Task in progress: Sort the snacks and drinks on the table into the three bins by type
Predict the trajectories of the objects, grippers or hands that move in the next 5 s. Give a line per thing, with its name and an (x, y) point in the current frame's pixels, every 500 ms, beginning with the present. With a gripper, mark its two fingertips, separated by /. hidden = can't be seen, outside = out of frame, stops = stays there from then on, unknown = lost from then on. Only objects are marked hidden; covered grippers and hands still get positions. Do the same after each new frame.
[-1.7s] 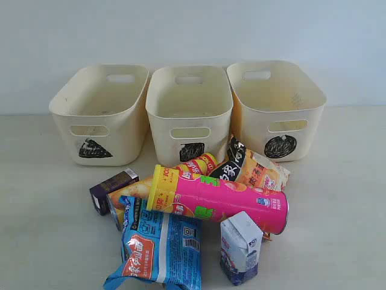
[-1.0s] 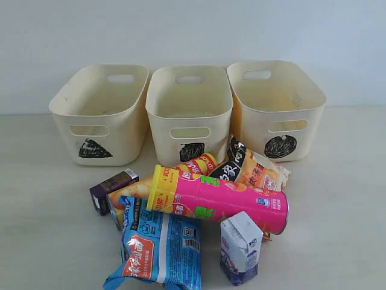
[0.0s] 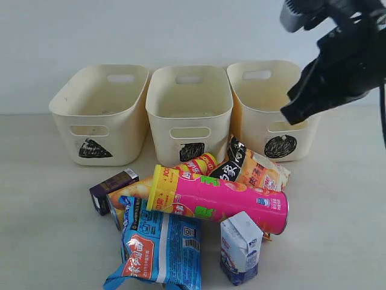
pink chip can: (217, 199) (217, 199) (217, 199) (217, 199) (222, 192) (208, 165) (168, 110) (97, 62) (66, 44) (75, 54) (96, 73)
robot's right gripper: (295, 98)/(295, 98) (212, 172)/(213, 167) (176, 218)/(188, 160) (183, 230)/(192, 176) (191, 219)/(195, 183) (192, 189)/(195, 151) (130, 122)/(143, 81) (57, 67)/(76, 28) (36, 38)/(57, 4) (53, 45)/(80, 22) (72, 46)/(102, 31)

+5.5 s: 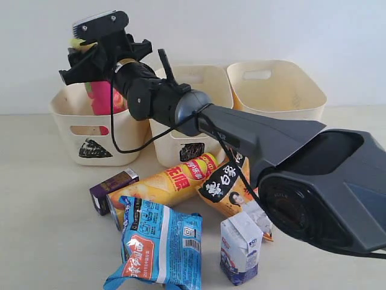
pink chip can: (101, 88) (113, 95) (118, 100) stops
orange noodle packet: (246, 188) (246, 188) (246, 188) (246, 188) (246, 188) (246, 188) (246, 188) (246, 188) (243, 189) (235, 188) (245, 160)
yellow chip can: (163, 189) (163, 189) (163, 189) (163, 189) (163, 189) (163, 189) (163, 189) (163, 189) (160, 190) (153, 192) (146, 195)
robot's right gripper: (71, 52)/(106, 40) (58, 59)/(94, 45) (94, 93)/(94, 93) (146, 116)/(146, 116) (232, 123)/(233, 123) (311, 153)/(311, 153) (329, 165)/(329, 165) (277, 179)/(310, 199) (259, 178)/(290, 201) (232, 181)/(260, 200) (263, 181)/(272, 187)

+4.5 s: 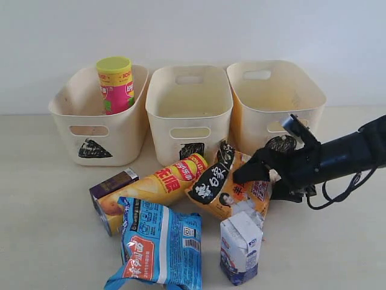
orange noodle packet: (233, 188) (246, 158) (258, 129) (275, 71) (282, 48) (275, 63) (278, 93) (279, 103) stops
yellow chip can: (151, 193) (145, 195) (140, 198) stops
robot's right gripper: (234, 183)/(259, 199) (265, 179)/(273, 185) (274, 127)/(282, 132) (293, 49)/(303, 54) (305, 42)/(317, 46) (287, 54)/(299, 57) (280, 45)/(307, 51) (287, 52)/(287, 52) (298, 74)/(298, 74) (237, 125)/(237, 125) (177, 179)/(177, 179)

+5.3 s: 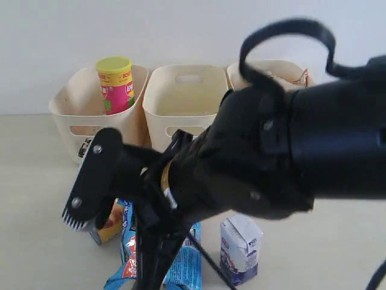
blue noodle packet: (159, 246) (159, 246) (159, 246) (158, 237) (157, 226) (173, 195) (220, 124) (267, 52) (273, 38) (265, 51) (261, 72)
robot's right gripper: (141, 219)/(141, 219) (122, 279)/(128, 250) outside/(152, 222) (149, 264)/(172, 219) (163, 245)/(170, 228) (157, 206)/(167, 189) (202, 95)/(217, 82) (263, 30)/(277, 24) (261, 28)/(273, 25) (261, 60)/(272, 58) (259, 56)/(292, 52)

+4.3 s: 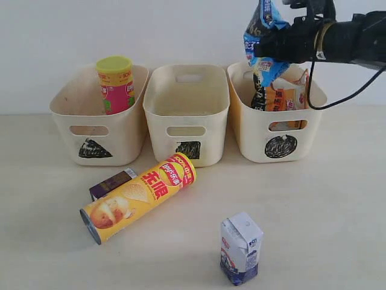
blue noodle packet: (267, 41) (263, 62) (259, 83) (255, 103) stops
robot's right gripper: (263, 44)/(274, 42) (254, 62)/(281, 56) (284, 30)/(289, 30) outside outside outside outside outside outside outside outside

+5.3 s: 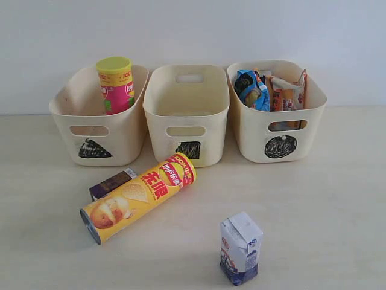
robot's left gripper: outside outside outside outside outside outside (46, 134)/(48, 135) (114, 130)/(126, 141) (126, 170)/(151, 201) (142, 171)/(167, 202) (148, 180)/(169, 205)

